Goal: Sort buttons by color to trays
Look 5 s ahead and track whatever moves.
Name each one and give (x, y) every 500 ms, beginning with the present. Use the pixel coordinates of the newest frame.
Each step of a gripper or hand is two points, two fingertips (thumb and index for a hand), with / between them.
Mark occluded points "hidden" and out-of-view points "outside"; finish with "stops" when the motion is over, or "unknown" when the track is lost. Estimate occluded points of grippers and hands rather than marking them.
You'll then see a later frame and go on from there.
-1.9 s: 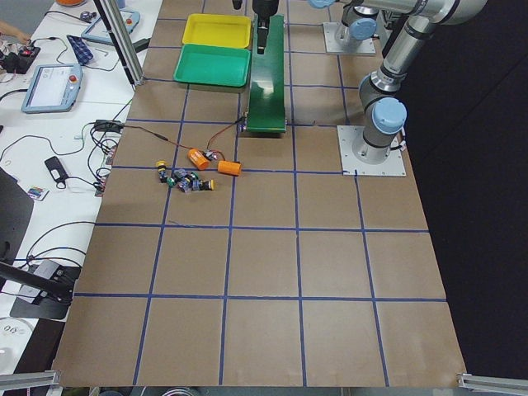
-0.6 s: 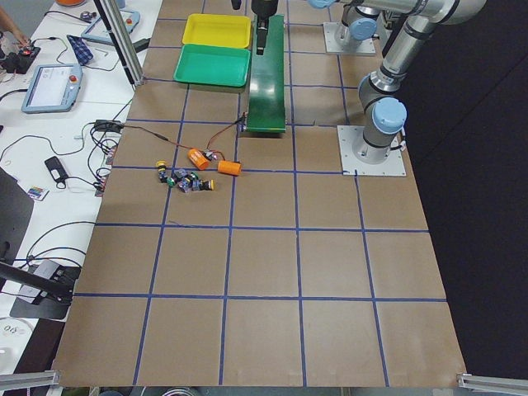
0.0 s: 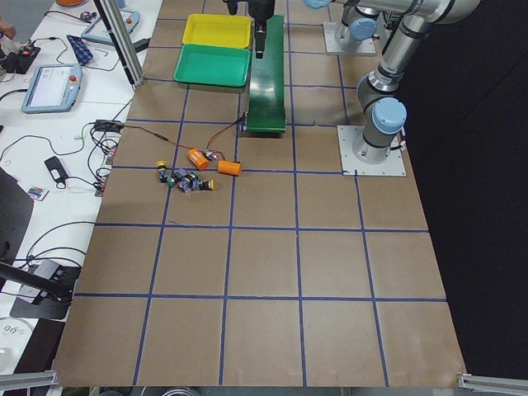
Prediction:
orange cylinder: (229, 167) (229, 167) (229, 167) (229, 167) (229, 167) (232, 162) (237, 152) (242, 142) (255, 129) (268, 117) (273, 111)
person's hand: (10, 36)/(15, 34) (7, 36)/(12, 33) (5, 37)/(9, 34) (8, 43)/(13, 42) (10, 49)/(17, 50) (12, 52)/(18, 53) (12, 51)/(19, 53) (12, 51)/(19, 52) outside outside outside
robot's left gripper: (259, 59)/(259, 41) (235, 85)/(238, 67) (216, 136)/(222, 117) (224, 169)/(231, 149) (226, 179)/(234, 160) (229, 179)/(236, 162) (232, 173)/(236, 163) (242, 144)/(249, 134) (268, 114)/(277, 107) (272, 114)/(281, 107) (256, 113)/(270, 102)

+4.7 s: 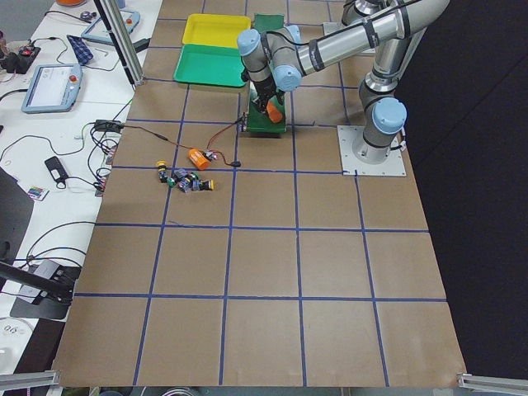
orange cylinder: (273, 112) (272, 111) (272, 109) (271, 108) hidden hidden (271, 99) (270, 95) (270, 92) (269, 89) (269, 86)
orange cylinder: (198, 159) (198, 159) (198, 159) (198, 159) (200, 160) (203, 156) (215, 137) (243, 119) (266, 108) (273, 108) (273, 107)
person's hand: outside outside outside (11, 49)/(16, 50) outside outside (20, 28)/(26, 26) (29, 35)/(34, 32) stops
robot's left gripper: (269, 115)/(280, 106) (241, 114)/(256, 103) (204, 140)/(220, 129) (196, 162)/(213, 152) (194, 166)/(211, 157) (199, 164)/(209, 158) (212, 142)/(223, 136) (249, 120)/(260, 115) (261, 114)/(271, 109) (256, 117)/(273, 108) (243, 122)/(260, 110)

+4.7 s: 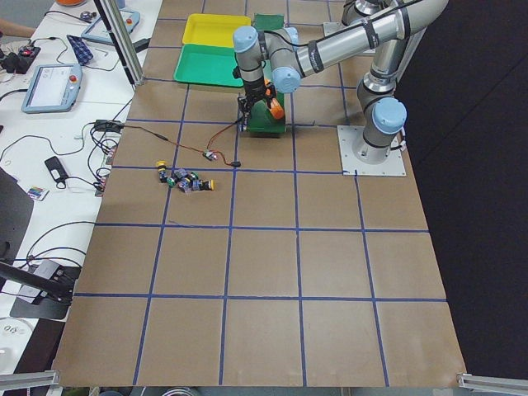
orange cylinder: (269, 87) (268, 85) (268, 83) (267, 80) (268, 78) (268, 75) (268, 73) hidden hidden hidden (268, 63)
orange cylinder: (276, 108) (271, 106) (267, 103) (264, 101) (266, 98) (267, 95) (268, 92) (268, 90) (267, 88) (268, 86) (268, 83)
yellow push button: (203, 186) (203, 186) (203, 186) (205, 183) (211, 174) (218, 164) (228, 151) (253, 124) (272, 105) (274, 107) (275, 109)
robot's left gripper: (251, 118)/(268, 109) (234, 129)/(251, 116) (207, 163)/(223, 148) (199, 188)/(214, 173) (200, 193)/(214, 179) (208, 182)/(214, 175) (233, 152)/(236, 143) (266, 115)/(267, 108) (275, 110)/(276, 103) (264, 113)/(267, 96) (232, 124)/(233, 105)
robot's right gripper: outside outside outside outside (263, 3)/outside stops

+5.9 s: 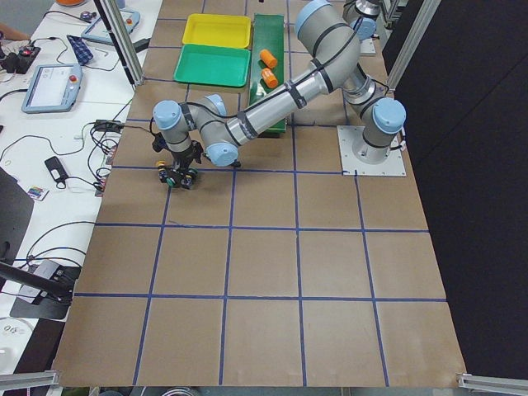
orange cylinder: (268, 59) (268, 56) (268, 53) (268, 51) (268, 49) hidden hidden hidden hidden (267, 38) (267, 35)
orange cylinder: (269, 78) (269, 75) (269, 72) (269, 69) (269, 68) hidden hidden hidden hidden (269, 55) (269, 52)
green push button: (189, 178) (189, 178) (189, 178) (189, 174) (202, 157) (231, 129) (256, 106) (263, 108) (269, 109) (268, 106) hidden
robot's left gripper: (187, 181)/(199, 163) (188, 186)/(201, 169) (188, 186)/(199, 168) (190, 184)/(198, 168) (201, 169)/(207, 152) (234, 135)/(236, 119) (260, 111)/(261, 97) (266, 112)/(266, 97) (241, 117)/(242, 99) (209, 140)/(214, 121) (183, 169)/(198, 153)
robot's right gripper: (261, 3)/outside (262, 4)/outside (262, 5)/outside (262, 5)/outside (263, 8)/outside (265, 10)/outside stops

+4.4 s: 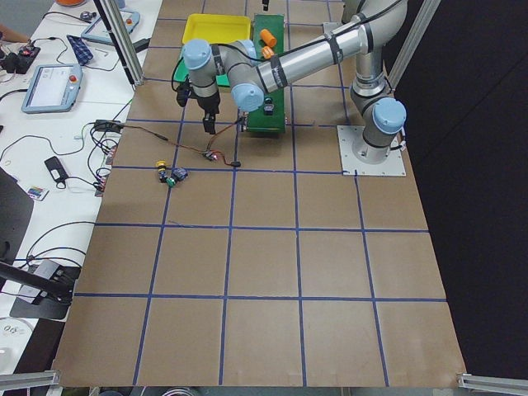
orange cylinder: (267, 38) (267, 35) (267, 33) (268, 32) (268, 30) (268, 29) hidden hidden hidden hidden (265, 18)
orange cylinder: (269, 55) (269, 53) (269, 51) (269, 49) (269, 47) (269, 45) hidden hidden hidden hidden (270, 34)
green push button: (268, 106) hidden hidden hidden hidden (269, 92) hidden hidden hidden hidden hidden
green push button: (177, 177) (177, 177) (177, 177) (177, 175) (177, 174) (187, 164) (221, 138) (254, 111) (263, 105) stops
robot's left gripper: (213, 135)/(216, 116) (187, 166)/(200, 148) (173, 182)/(192, 168) (171, 185)/(190, 173) (174, 186)/(190, 175) (193, 171)/(204, 157) (233, 141)/(236, 125) (261, 114)/(262, 100) (270, 114)/(271, 101) (257, 114)/(260, 97) (213, 127)/(216, 109)
robot's right gripper: (266, 12)/(270, 0) (267, 13)/(271, 1) (265, 12)/(268, 0) (257, 7)/outside (259, 26)/(262, 15) (265, 43)/(267, 32) (271, 53)/(272, 43) (269, 61)/(271, 51) (274, 65)/(275, 57) (273, 60)/(274, 56) (245, 35)/(247, 31)

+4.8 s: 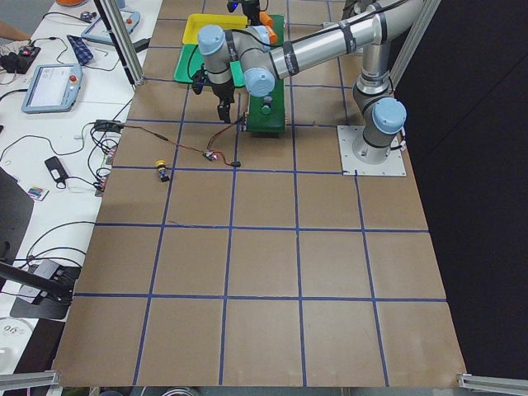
orange cylinder: (265, 19) (264, 17) (263, 15) (263, 13) (263, 11) (263, 9) (260, 8) (257, 7) (254, 6) hidden hidden
orange cylinder: (270, 35) (269, 32) (269, 30) (269, 28) (269, 26) (269, 24) hidden hidden hidden hidden hidden
green push button: (266, 105) hidden hidden hidden hidden (267, 90) (267, 87) (267, 85) (267, 83) hidden (267, 77)
yellow push button: (163, 171) (163, 171) (163, 171) (163, 171) (163, 171) (163, 170) (198, 144) (233, 118) (259, 100) (261, 104) (264, 106)
robot's left gripper: (230, 122)/(233, 103) (181, 144)/(184, 125) (170, 167)/(171, 147) (165, 176)/(164, 157) (163, 178)/(162, 159) (165, 178)/(164, 162) (182, 156)/(181, 140) (233, 121)/(234, 105) (261, 108)/(264, 94) (259, 113)/(262, 99) (259, 111)/(262, 95)
robot's right gripper: (256, 46)/(258, 42) (226, 21)/(228, 18) (217, 25)/(220, 20) (223, 19)/(228, 10) outside (249, 4)/outside (259, 13)/(269, 3) (261, 26)/(274, 18) (261, 43)/(276, 36) (262, 51)/(276, 43) (261, 54)/(276, 46)

